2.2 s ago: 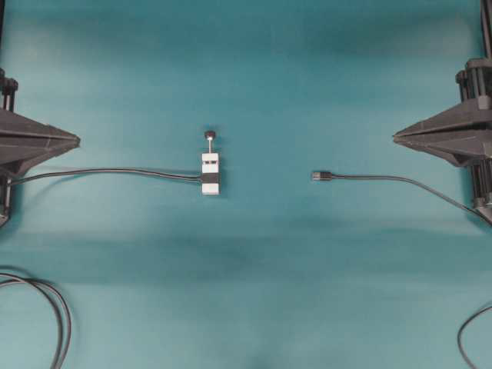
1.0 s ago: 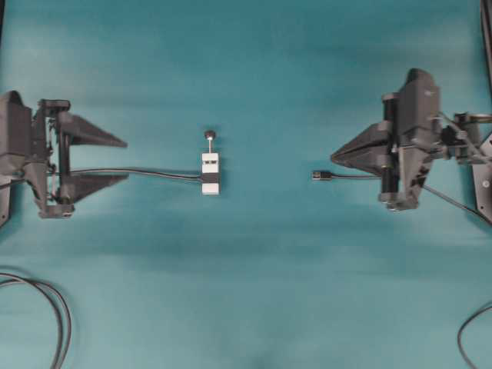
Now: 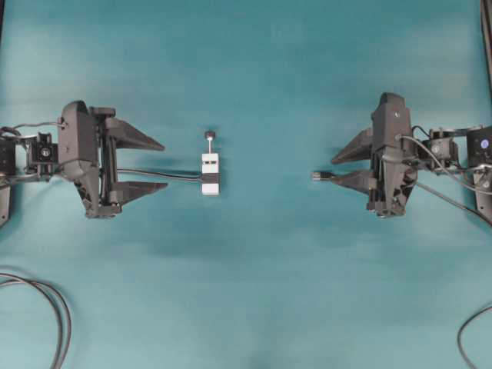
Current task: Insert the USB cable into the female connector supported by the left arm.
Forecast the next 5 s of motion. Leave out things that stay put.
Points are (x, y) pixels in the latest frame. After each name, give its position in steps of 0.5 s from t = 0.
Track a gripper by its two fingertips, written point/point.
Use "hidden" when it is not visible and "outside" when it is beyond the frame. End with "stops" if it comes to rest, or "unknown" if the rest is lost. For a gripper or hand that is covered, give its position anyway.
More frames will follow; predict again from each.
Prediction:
black USB cable plug: (322, 176) (322, 176) (322, 174) (322, 172) (322, 172) (322, 172) (322, 172) (325, 174) (336, 175) (331, 172) (315, 164)
robot's left gripper: (166, 143)/(168, 188) (170, 152)/(170, 195) (170, 153)/(170, 196) (168, 155)/(167, 195) (166, 155)/(166, 196) (167, 155)/(166, 196) (166, 156)/(166, 196) (167, 156)/(167, 196) (168, 155)/(167, 196) (169, 155)/(168, 196) (180, 156)/(179, 196)
robot's right gripper: (332, 178)/(334, 153) (327, 182)/(329, 157) (327, 183)/(329, 159) (329, 182)/(330, 165) (330, 183)/(332, 166) (331, 190)/(333, 164) (332, 190)/(334, 164) (335, 184)/(337, 170) (352, 182)/(353, 169) (335, 176)/(335, 163) (315, 169)/(315, 154)

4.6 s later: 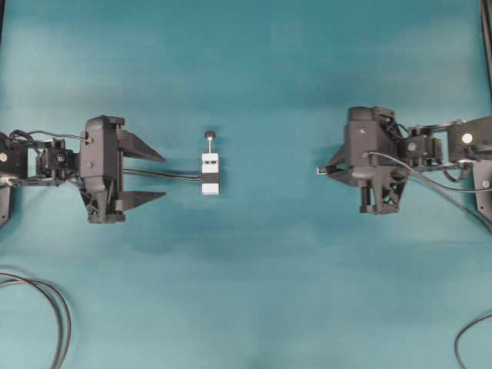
black USB cable plug: (327, 171) (313, 163) hidden hidden hidden hidden hidden hidden hidden hidden hidden
robot's left gripper: (169, 155)/(168, 196) (181, 157)/(181, 196) (189, 155)/(190, 194) (188, 146)/(191, 184) (195, 145)/(198, 183) (198, 145)/(200, 183) (200, 146)/(202, 185) (204, 149)/(205, 188) stops
robot's right gripper: (332, 175)/(331, 161) (315, 168)/(315, 154) (295, 173)/(296, 159) (259, 178)/(258, 163) (248, 174)/(249, 160) (238, 178)/(238, 163) (235, 178)/(235, 164) (232, 180)/(232, 166) (226, 182)/(226, 168) (225, 184)/(225, 169) (222, 184)/(222, 170)

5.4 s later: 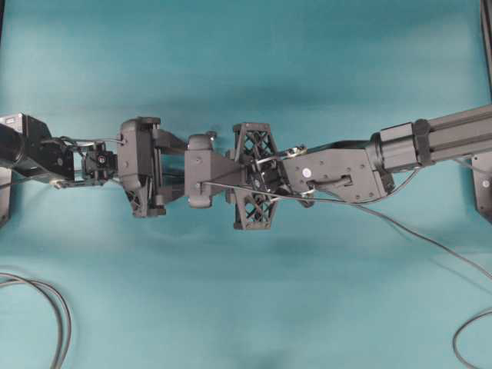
white clamp with female USB connector: (211, 170) (212, 170) (213, 170) (213, 170) (212, 172) (215, 185) stops
robot's left gripper: (208, 151)/(210, 189) (213, 153)/(214, 192) (214, 154)/(215, 192) (213, 155)/(214, 194) (214, 154)/(215, 193) (189, 167)/(187, 208) (166, 161)/(165, 202) (140, 142)/(140, 186) (94, 128)/(94, 177) (54, 115)/(51, 170) (45, 119)/(42, 172)
robot's right gripper: (222, 185)/(222, 171) (220, 184)/(220, 170) (216, 184)/(215, 170) (215, 184)/(214, 171) (215, 186)/(214, 172) (239, 197)/(236, 157) (279, 195)/(280, 154) (304, 169)/(309, 126) (350, 154)/(352, 110) (425, 178)/(417, 131) (419, 162)/(420, 121)

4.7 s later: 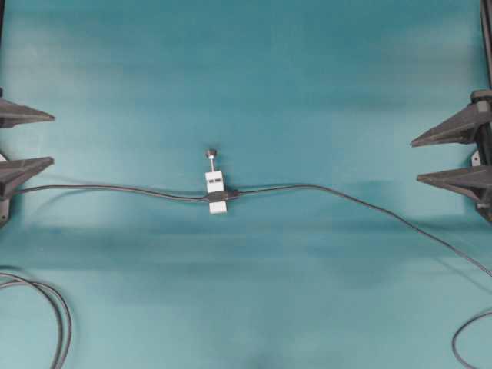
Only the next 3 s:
robot's left gripper: (37, 109)/(34, 166) (60, 128)/(58, 178) (77, 149)/(74, 194) stops
robot's right gripper: (426, 179)/(420, 135) (418, 163)/(420, 122) (417, 164)/(420, 123) (418, 171)/(419, 128) stops

